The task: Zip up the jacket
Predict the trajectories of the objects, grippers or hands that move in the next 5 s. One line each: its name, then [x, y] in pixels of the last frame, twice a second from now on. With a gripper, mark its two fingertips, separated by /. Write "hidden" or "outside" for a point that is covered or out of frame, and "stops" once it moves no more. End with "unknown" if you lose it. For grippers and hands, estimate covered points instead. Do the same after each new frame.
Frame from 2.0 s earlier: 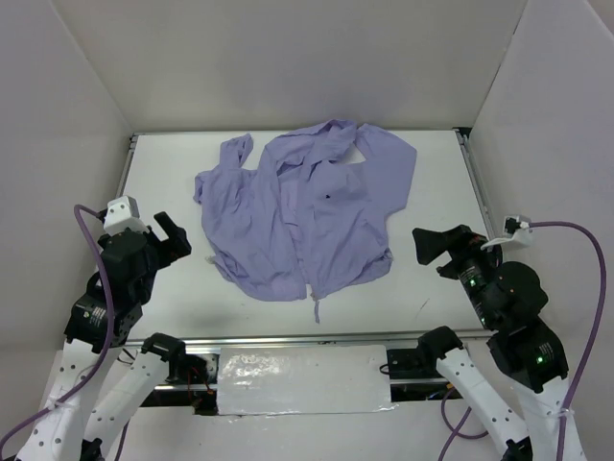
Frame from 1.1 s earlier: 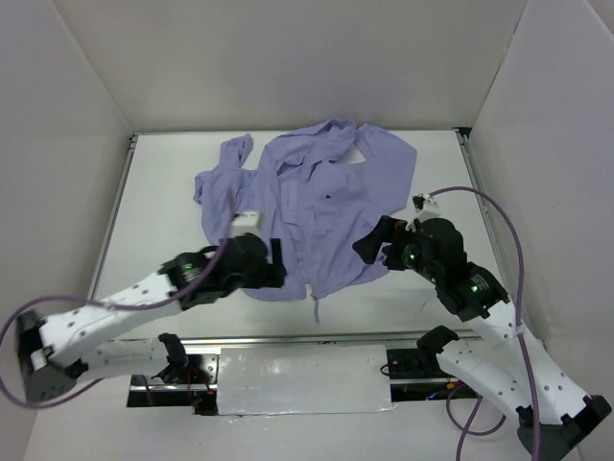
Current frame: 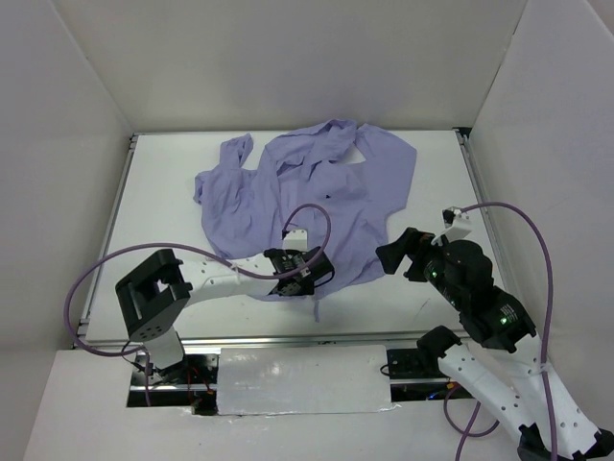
robot's left gripper: [283, 285]/[303, 285] [281, 291]/[300, 290] [288, 289]/[295, 289] [295, 298]/[295, 298] [287, 295]/[287, 295] [292, 289]/[292, 289] stops
robot's right gripper: [378, 248]/[407, 253] [377, 249]/[406, 253] [376, 250]/[406, 253] [369, 254]/[397, 256] [350, 277]/[371, 279] [335, 289]/[356, 287] [329, 289]/[343, 286] [324, 295]/[338, 291] [325, 296]/[338, 292] [321, 296]/[336, 291] [320, 291]/[334, 285]

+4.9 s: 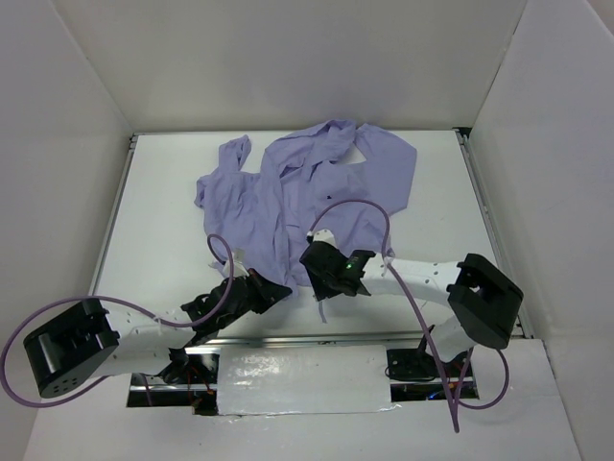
robot's left gripper: [289, 289]/[289, 289] [289, 288]/[289, 288] [289, 288]/[289, 288] [288, 284]/[288, 284] [285, 265]/[285, 265] [291, 261]/[291, 261] [289, 263]/[289, 263] [285, 261]/[285, 261] stops
robot's right gripper: [320, 291]/[335, 285] [320, 293]/[333, 287] [321, 291]/[321, 291] [316, 274]/[316, 274] [317, 277]/[317, 277] [311, 278]/[311, 278] [311, 270]/[311, 270] [308, 269]/[308, 269] [306, 270]/[306, 270] stops

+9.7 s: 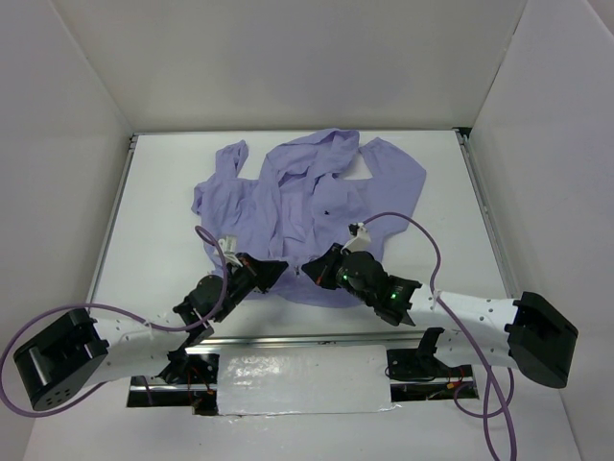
robot's left gripper: [285, 261]/[285, 261] [288, 264]/[288, 264] [294, 266]/[294, 266] [293, 269]/[293, 269] [296, 276]/[296, 276] [301, 279]/[301, 279] [302, 281]/[302, 281] [301, 290]/[301, 290] [301, 298]/[301, 298] stops
robot's right gripper: [304, 266]/[304, 266] [306, 267]/[306, 267] [308, 266]/[308, 266] [308, 269]/[308, 269] [307, 273]/[307, 273] [312, 270]/[312, 270] [310, 272]/[310, 272] [311, 282]/[311, 282] [312, 291]/[312, 291] [314, 299]/[314, 299] [311, 300]/[319, 301]

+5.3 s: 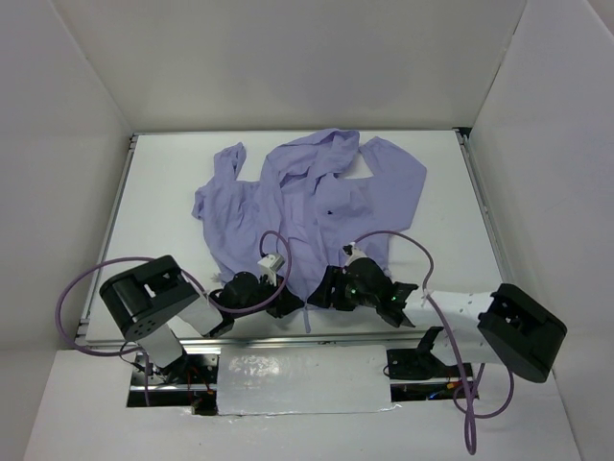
robot's right gripper: [308, 300]/[323, 302] [310, 309]/[322, 311] [305, 310]/[314, 312] [303, 315]/[311, 318] [304, 313]/[310, 316] [307, 314]/[308, 314] [309, 314]/[309, 314] [308, 311]/[308, 311] [313, 302]/[313, 302] stops

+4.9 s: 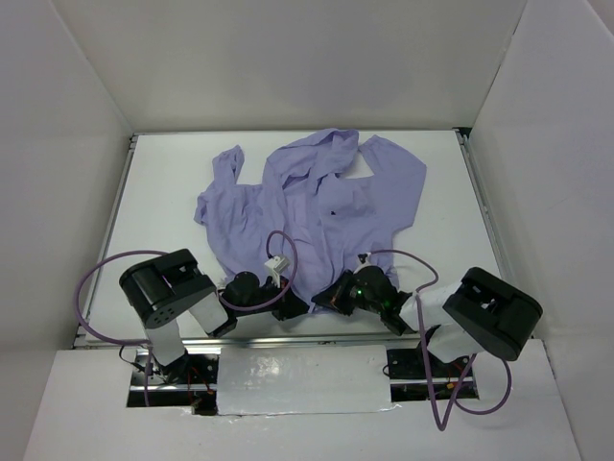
robot's left gripper: [310, 307]/[310, 307] [313, 301]/[313, 301] [313, 302]/[313, 302] [312, 300]/[312, 300] [312, 301]/[312, 301] [311, 307]/[311, 307] [314, 306]/[314, 306] [316, 305]/[316, 305] [317, 303]/[317, 303] [320, 299]/[320, 299] [305, 294]/[315, 299]
robot's right gripper: [313, 298]/[313, 298] [315, 304]/[315, 304] [308, 318]/[308, 318] [306, 303]/[306, 303] [315, 308]/[315, 308] [317, 300]/[317, 300] [319, 295]/[319, 295] stops

